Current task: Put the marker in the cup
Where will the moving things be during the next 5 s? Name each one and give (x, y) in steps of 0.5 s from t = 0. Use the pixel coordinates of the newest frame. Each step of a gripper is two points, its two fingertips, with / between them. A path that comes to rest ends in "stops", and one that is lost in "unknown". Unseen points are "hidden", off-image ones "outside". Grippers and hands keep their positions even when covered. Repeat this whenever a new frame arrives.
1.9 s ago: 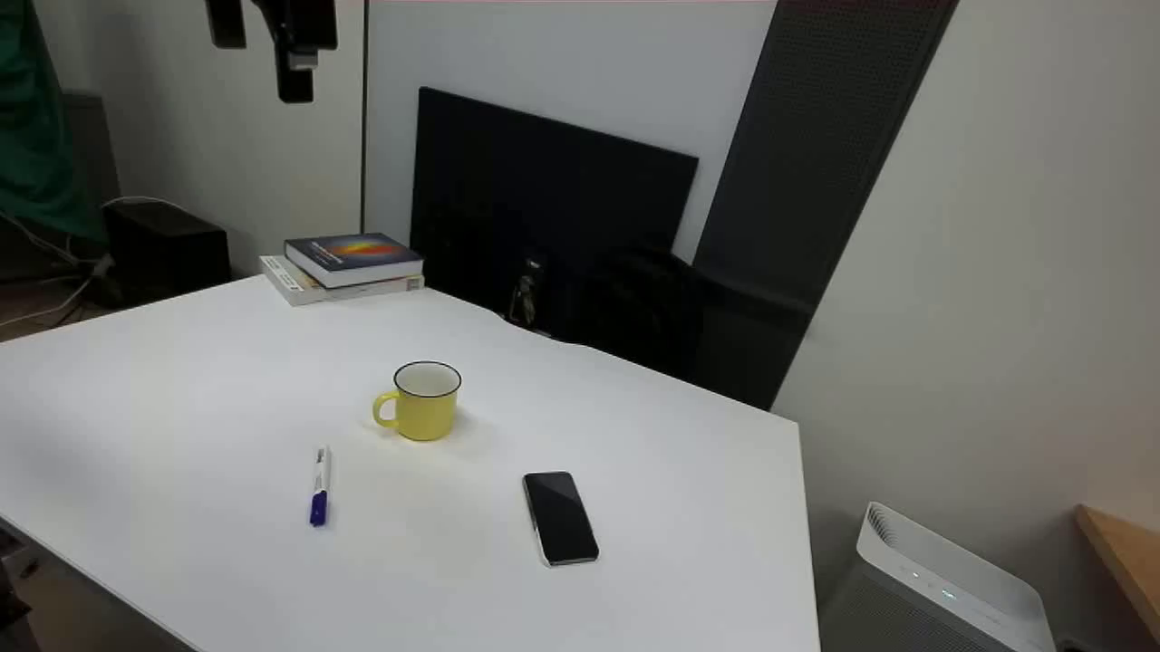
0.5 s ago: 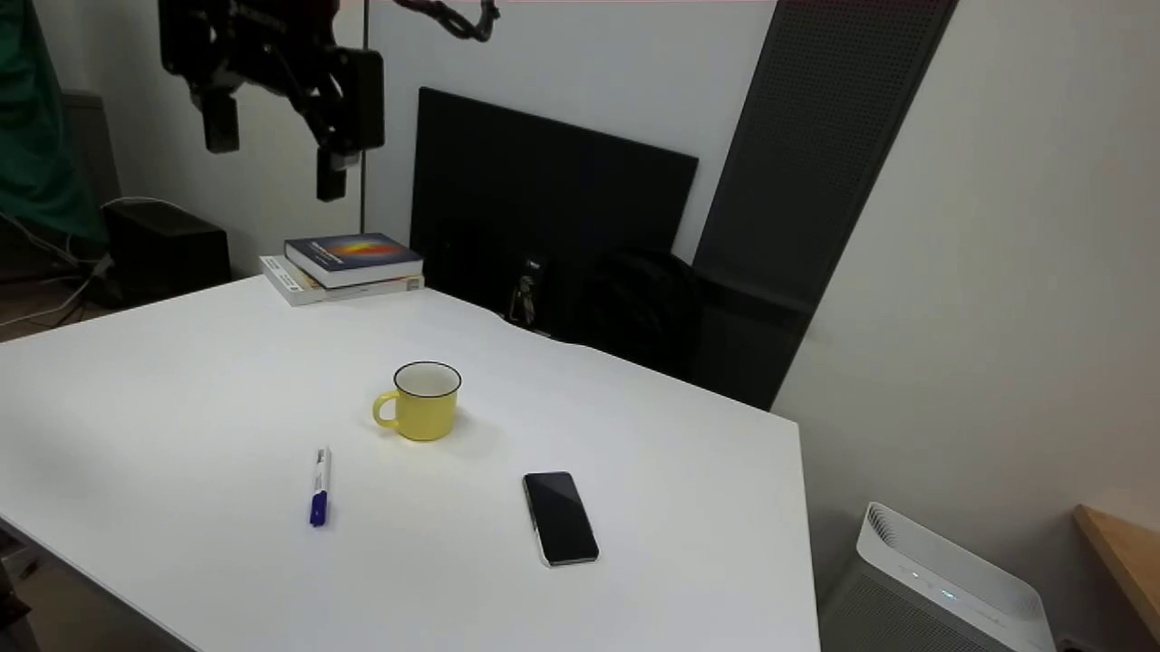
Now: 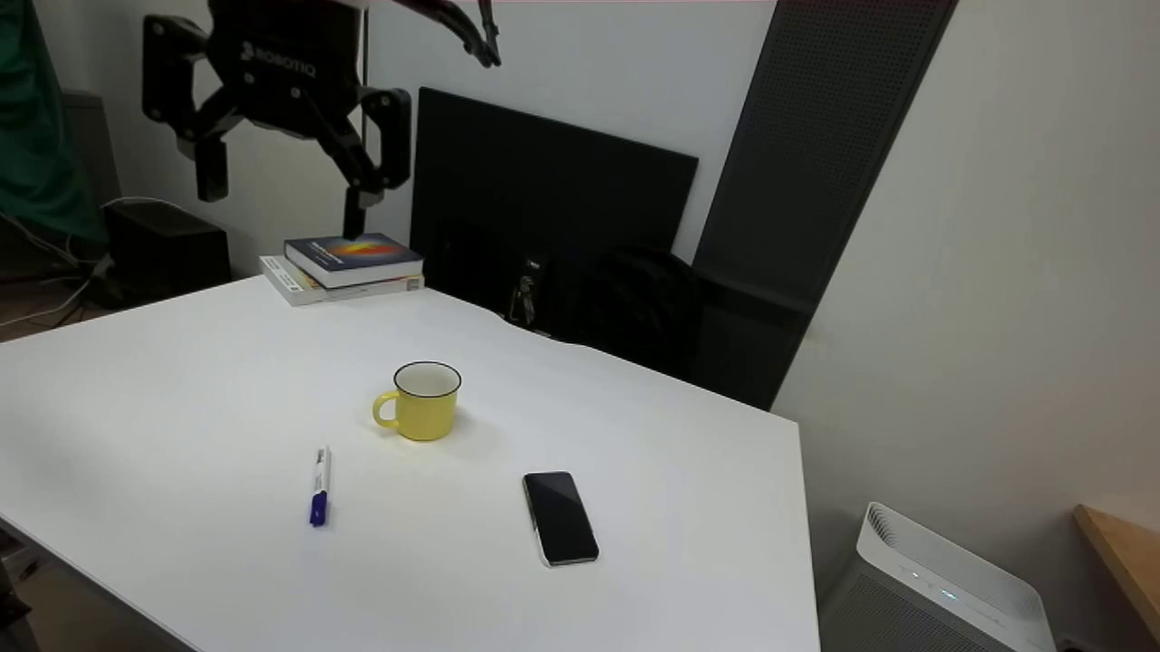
gripper: (349, 234)/(220, 199) (329, 244)/(187, 204) (329, 246)/(187, 206) (363, 311)/(231, 289) (401, 376)/(290, 372) (411, 437)/(314, 443) (397, 447)/(306, 456) (381, 450)/(292, 456) (370, 449)/(281, 453) (370, 450)/(281, 454) (372, 457)/(283, 467)

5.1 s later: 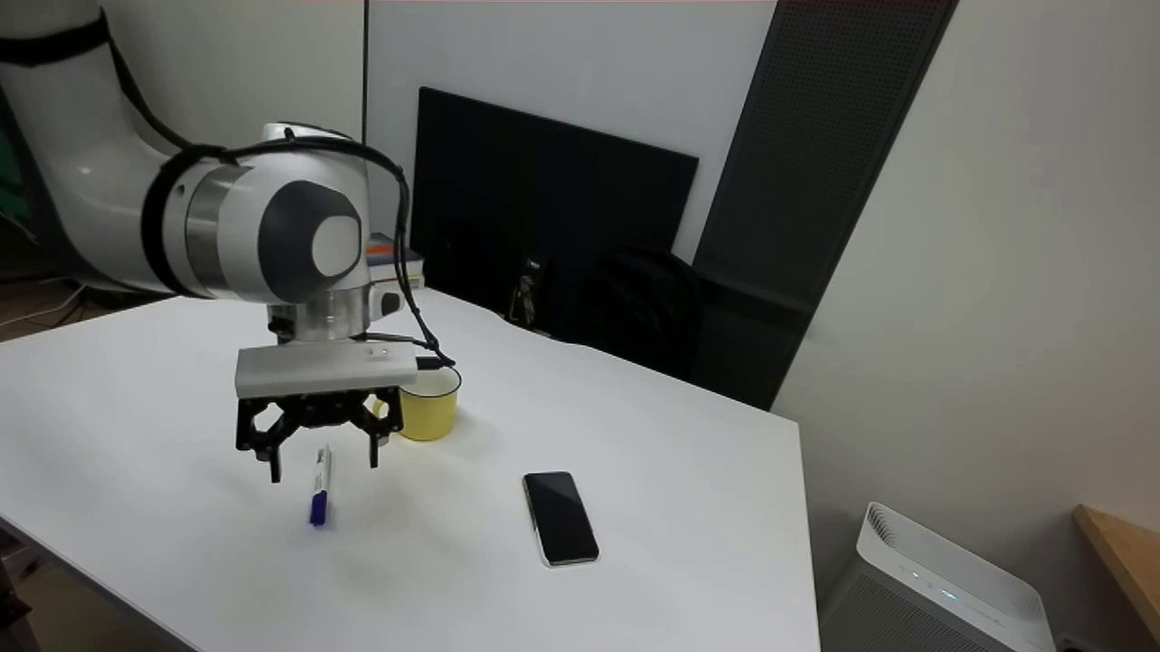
white marker with blue cap: (321, 485) (321, 485) (321, 485) (322, 485) (336, 484) (345, 482) (360, 458) (374, 434) (395, 411) (412, 387) (405, 359)
gripper: (371, 461)/(283, 474) (375, 473)/(293, 489) (375, 487)/(295, 502) (360, 497)/(294, 511) (351, 500)/(325, 505) (355, 503)/(337, 505) (368, 506)/(350, 508) (382, 462)/(363, 463) (402, 436)/(383, 437) (420, 411)/(402, 409) (397, 375)/(379, 369)

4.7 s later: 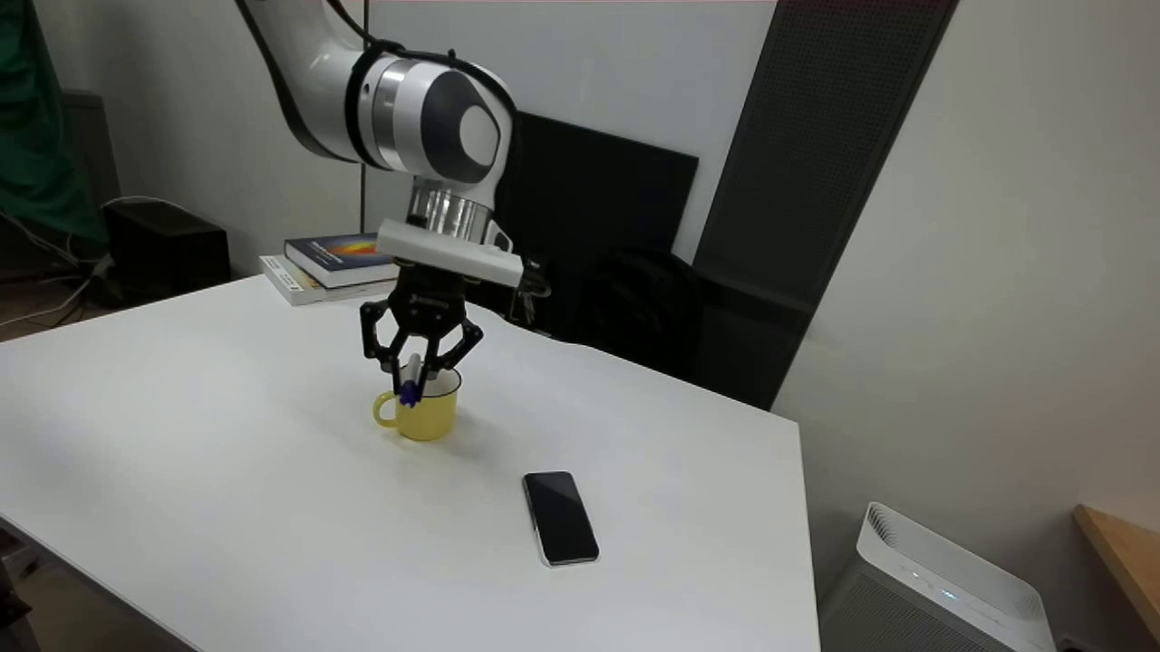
white marker with blue cap: (413, 377) (401, 350) (416, 340) (438, 345) (443, 347) (444, 346) (444, 346) (444, 346) (440, 341) stops
gripper: (415, 398)/(397, 395) (395, 365)/(377, 357) (411, 352)/(396, 341) (436, 359)/(423, 348) (442, 361)/(429, 350) (442, 360)/(430, 349) (442, 360)/(430, 349) (442, 360)/(430, 349) (435, 361)/(423, 349) (433, 344)/(422, 332) (431, 338)/(420, 325)

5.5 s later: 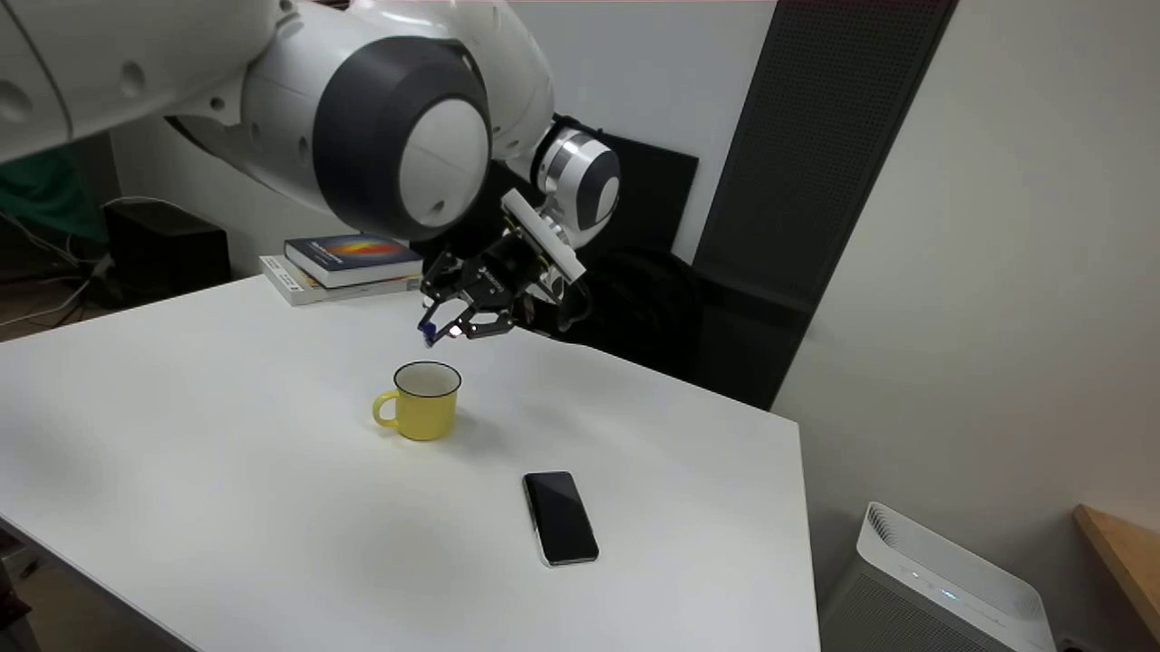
white marker with blue cap: (430, 335) (427, 349) (423, 363) (420, 374) (421, 380) (423, 382) (423, 381) (420, 385) stops
gripper: (428, 342)/(417, 330) (425, 354)/(414, 342) (419, 368)/(408, 357) (415, 379)/(404, 367) (416, 384)/(405, 372) (419, 385)/(408, 373) (419, 383)/(408, 372) (418, 383)/(406, 372) (429, 390)/(399, 361) (457, 387)/(409, 347) (486, 343)/(436, 311)

